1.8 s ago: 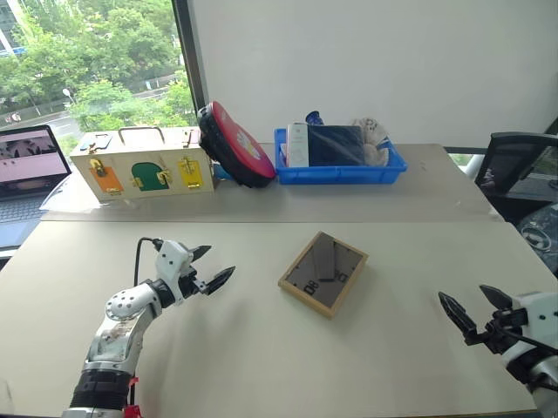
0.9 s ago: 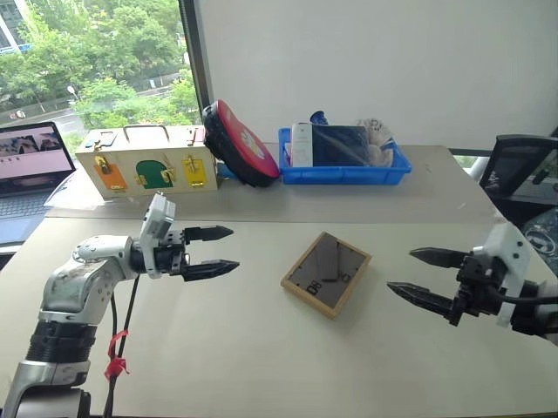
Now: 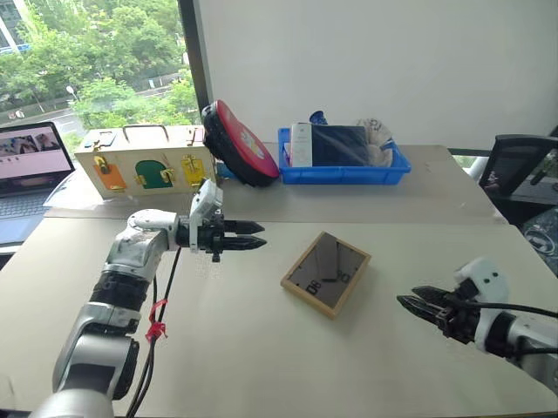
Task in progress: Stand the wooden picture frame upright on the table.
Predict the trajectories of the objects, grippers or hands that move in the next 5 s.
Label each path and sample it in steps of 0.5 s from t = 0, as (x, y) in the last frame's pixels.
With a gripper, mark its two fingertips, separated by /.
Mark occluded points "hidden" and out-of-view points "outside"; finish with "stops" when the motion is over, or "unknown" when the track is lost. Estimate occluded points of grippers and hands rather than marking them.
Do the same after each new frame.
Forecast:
wooden picture frame: (325, 274) (327, 272) (331, 270) (303, 282) (288, 291) (284, 294) (284, 293) (284, 293) (286, 293) (287, 293) (282, 290)
left gripper: (265, 229)/(267, 242) (282, 248)/(284, 253) (298, 267)/(301, 267) (270, 278)/(272, 279) (255, 289)/(257, 291) (249, 291)/(251, 293) (244, 284)/(246, 286) (212, 289)/(219, 295) (237, 303)/(245, 304) (263, 311)/(271, 308) (261, 307)/(268, 304)
right gripper: (397, 297)/(412, 290) (375, 285)/(383, 281) (359, 273)/(361, 270) (332, 280)/(335, 277) (316, 283)/(318, 280) (312, 286)/(314, 284) (316, 295)/(318, 292) (351, 288)/(355, 286) (342, 295)/(345, 293) (324, 298)/(327, 296) (320, 292)/(323, 290)

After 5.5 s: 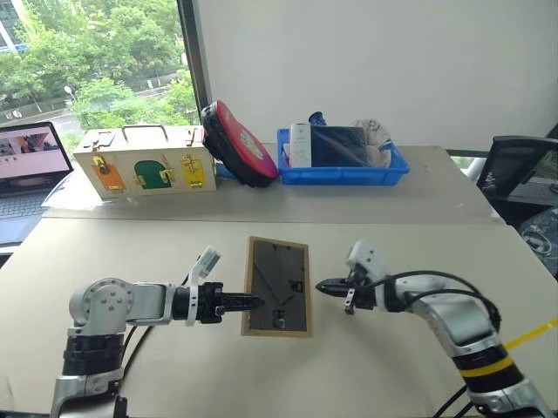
wooden picture frame: (278, 286) (287, 278) (298, 278) (304, 277) (303, 275) (298, 275) (292, 272) (292, 273) (300, 247) (309, 222) (317, 203)
left gripper: (259, 304)/(265, 301) (267, 292)/(273, 289) (276, 290)/(282, 288) (281, 288)/(287, 286) (280, 285)/(286, 283) (275, 282)/(281, 280) (269, 279)/(275, 276) (269, 280)/(275, 277) (253, 268)/(259, 277) (237, 257)/(244, 278) (226, 248)/(233, 280)
right gripper: (316, 286)/(318, 285) (319, 265)/(330, 249) (301, 267)/(314, 247) (296, 274)/(307, 250) (317, 280)/(327, 251) (353, 272)/(366, 236) (340, 261)/(350, 226) (320, 266)/(319, 233) (322, 252)/(327, 226) (323, 238)/(335, 218) (321, 234)/(331, 220)

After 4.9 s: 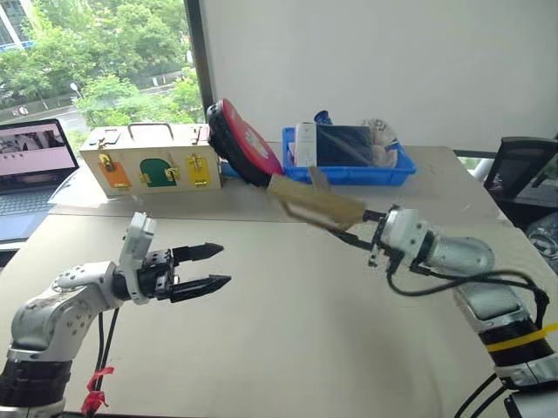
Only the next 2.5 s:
wooden picture frame: (316, 202) (310, 217) (301, 236) (294, 249) (292, 255) (292, 255)
right gripper: (324, 227)/(342, 212) (316, 245)/(326, 234) (311, 259)/(318, 251) (306, 271)/(313, 263) (307, 281)/(316, 267) (312, 286)/(322, 266)

